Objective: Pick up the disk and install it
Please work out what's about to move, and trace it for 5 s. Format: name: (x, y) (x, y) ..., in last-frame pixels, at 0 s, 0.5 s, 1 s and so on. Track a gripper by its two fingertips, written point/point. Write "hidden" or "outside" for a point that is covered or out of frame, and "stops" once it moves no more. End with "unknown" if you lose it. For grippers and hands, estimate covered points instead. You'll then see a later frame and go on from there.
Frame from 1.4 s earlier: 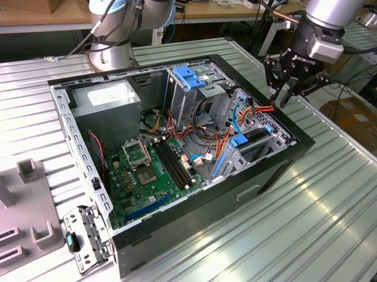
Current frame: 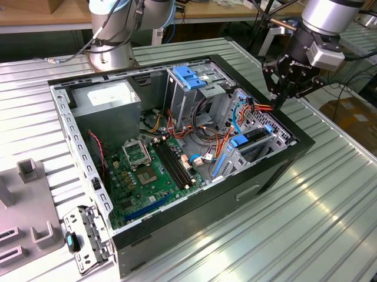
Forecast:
gripper: (272, 105)/(278, 106) (274, 104)/(277, 104) (275, 102)/(278, 103) (275, 102)/(278, 103) (275, 102)/(278, 103) (275, 102)/(278, 103) (272, 103)/(275, 104) (269, 105)/(272, 106) stops

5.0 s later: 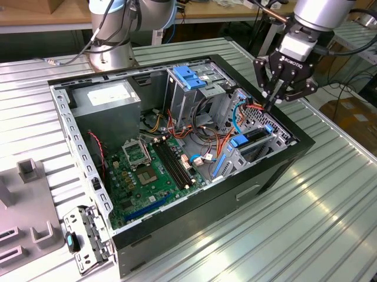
gripper: (266, 105)/(269, 107) (264, 106)/(267, 108) (264, 107)/(266, 108) (263, 107)/(266, 109) (262, 108)/(265, 110) (260, 109)/(262, 111) (260, 110)/(262, 112) (261, 113)/(263, 115) (260, 116)/(263, 118) (261, 118)/(263, 120) (262, 119)/(264, 121)

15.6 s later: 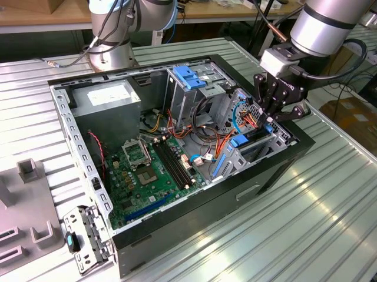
gripper: (263, 123)/(263, 124) (263, 123)/(263, 123) (267, 116)/(267, 116) (266, 114)/(266, 114) (268, 109)/(268, 110) (267, 104)/(267, 104) (262, 100)/(263, 100) (257, 97)/(257, 97) (252, 93)/(252, 93) (250, 96)/(250, 96) (248, 97)/(251, 99)

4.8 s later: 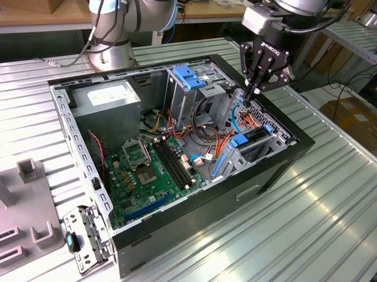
gripper: (249, 96)/(250, 98) (248, 99)/(251, 101) (247, 101)/(251, 105) (247, 101)/(251, 106) (249, 103)/(254, 107) (250, 103)/(255, 107) (250, 104)/(254, 108) (252, 106)/(252, 106) (250, 105)/(254, 108) stops

